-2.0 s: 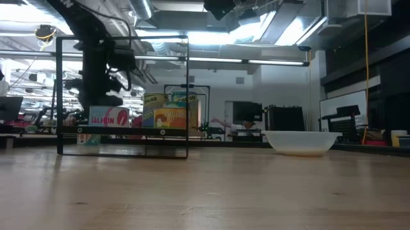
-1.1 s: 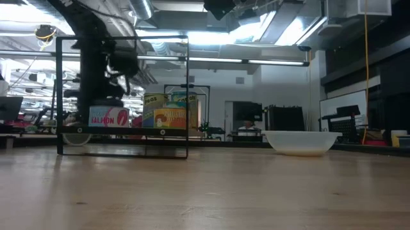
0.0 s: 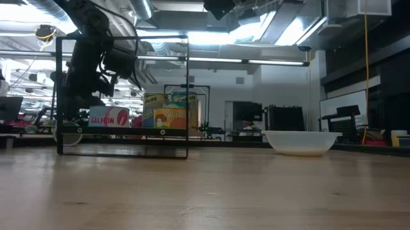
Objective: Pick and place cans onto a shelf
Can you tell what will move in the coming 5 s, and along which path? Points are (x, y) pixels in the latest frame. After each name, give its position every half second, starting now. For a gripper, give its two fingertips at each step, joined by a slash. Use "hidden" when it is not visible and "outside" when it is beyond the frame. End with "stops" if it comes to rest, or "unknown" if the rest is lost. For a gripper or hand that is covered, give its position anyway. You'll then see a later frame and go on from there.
sliced carrots can: (68, 134) (68, 134) (76, 134) (92, 134) (100, 134) (105, 134) (110, 134) (114, 133) (107, 131) (100, 130) (100, 130)
robot's left gripper: (68, 119)/(68, 119) (69, 121)/(69, 121) (71, 123)/(71, 123) (96, 115)/(96, 115) (103, 120)/(103, 120) (107, 122)/(107, 122) (112, 122)/(112, 122) (114, 125)/(114, 125) (111, 131)/(111, 131) (110, 122)/(110, 122) (100, 119)/(100, 119)

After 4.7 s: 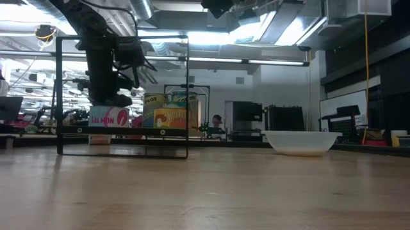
sliced carrots can: (100, 130) (99, 130) (99, 130) (99, 130) (99, 130) (99, 130) (98, 131) (90, 133) (73, 133) (53, 133) (32, 133)
robot's left gripper: (107, 120)/(107, 120) (102, 118)/(102, 118) (105, 118)/(105, 118) (103, 120)/(103, 120) (113, 116)/(116, 116) (110, 115)/(115, 116) (98, 124)/(103, 125) (85, 130)/(89, 130) (103, 100)/(108, 100) (63, 102)/(68, 102) (54, 99)/(58, 99)
robot's right gripper: outside/(204, 4) outside/(204, 4) outside/(203, 4) outside/(203, 4) outside/(203, 4) outside/(203, 4) outside/(203, 4) outside/(202, 3) outside/(201, 2) outside/(198, 4) outside

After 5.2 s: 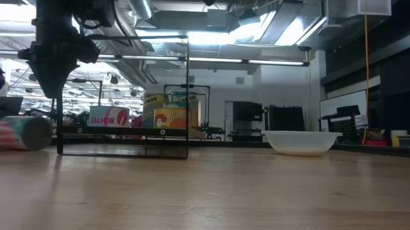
sliced carrots can: (23, 133) (3, 132) hidden hidden hidden hidden hidden hidden hidden hidden hidden
robot's left gripper: (52, 97)/(56, 98) (4, 89)/(8, 89) outside outside outside outside stops

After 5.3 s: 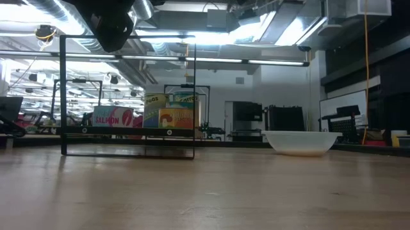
sliced carrots can: hidden hidden hidden hidden hidden hidden (20, 96) (17, 88) (13, 79) (9, 70) (64, 38)
robot's left gripper: outside outside outside outside outside outside (34, 85)/(34, 85) (53, 79)/(53, 79) (52, 83)/(52, 83) (21, 69)/(21, 69) (80, 20)/(80, 20)

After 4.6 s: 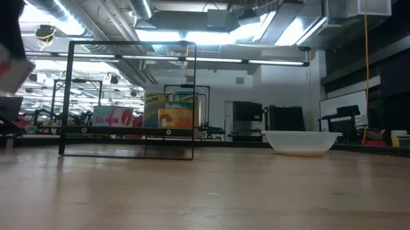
sliced carrots can: (8, 69) (72, 34) (104, 53) (130, 82) (129, 107) (129, 109) (133, 112) stops
robot's left gripper: (22, 60)/(22, 60) (87, 20)/(87, 20) (117, 42)/(117, 42) (144, 70)/(144, 70) (141, 93)/(142, 92) (141, 95)/(142, 95) (140, 95)/(143, 95) (141, 91)/(145, 90) (162, 67)/(165, 66) (161, 76)/(164, 74) (136, 4)/outside

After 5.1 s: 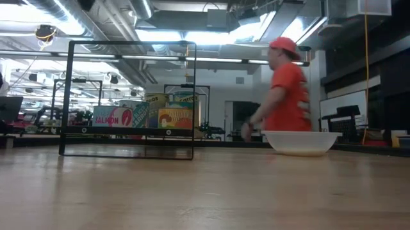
robot's left gripper: outside (100, 22)/(96, 17) (103, 29)/(98, 25) (114, 39)/(112, 37) (117, 64)/(114, 62) (113, 71)/(110, 69) (111, 81)/(108, 79) (111, 82)/(108, 79) (111, 82)/(108, 79) (111, 82)/(108, 79) (111, 71)/(108, 69)
robot's right gripper: outside outside outside outside outside outside outside/(352, 7) (337, 35)/(330, 41) (317, 63)/(315, 66) (316, 66)/(314, 68) (317, 62)/(315, 65)

